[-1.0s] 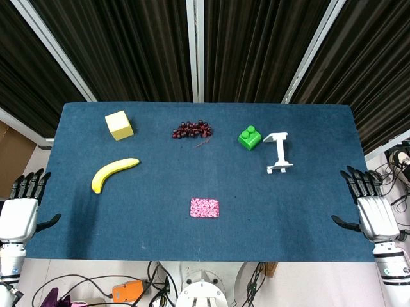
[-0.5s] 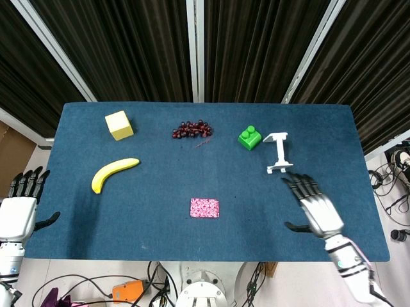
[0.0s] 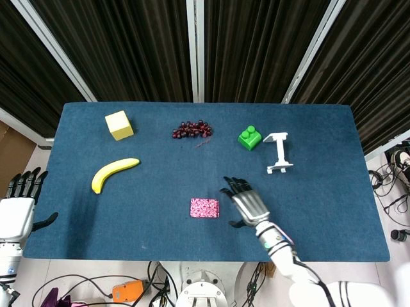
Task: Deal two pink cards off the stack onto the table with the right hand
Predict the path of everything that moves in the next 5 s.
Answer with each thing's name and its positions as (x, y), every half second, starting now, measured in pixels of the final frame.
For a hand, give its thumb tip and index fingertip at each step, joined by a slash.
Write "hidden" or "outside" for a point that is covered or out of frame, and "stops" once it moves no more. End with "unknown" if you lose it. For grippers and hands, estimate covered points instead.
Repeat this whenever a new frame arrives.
pink patterned card: (204, 207) (204, 207) (204, 207) (204, 208) (206, 204) (219, 190) (226, 183) stops
right robot hand: (229, 223)/(220, 190) (209, 220)/(201, 193) (206, 219)/(200, 194) (204, 218)/(199, 196) (207, 214)/(201, 191) (221, 201)/(215, 178) (227, 193)/(222, 171) (224, 199)/(216, 174) (211, 219)/(202, 195) (209, 219)/(201, 196) (208, 218)/(200, 196)

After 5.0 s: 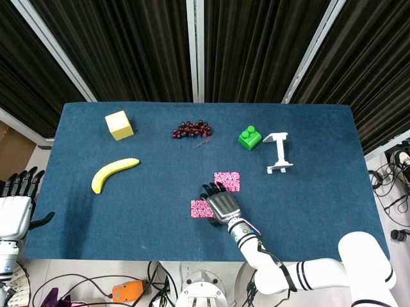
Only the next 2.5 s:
pink patterned card: (204, 209) (204, 209) (212, 206) (243, 205) (252, 213) (252, 213)
right robot hand: (208, 218)/(200, 196) (208, 219)/(200, 197) (215, 216)/(207, 194) (248, 216)/(239, 193) (263, 221)/(252, 195) (279, 209)/(270, 177)

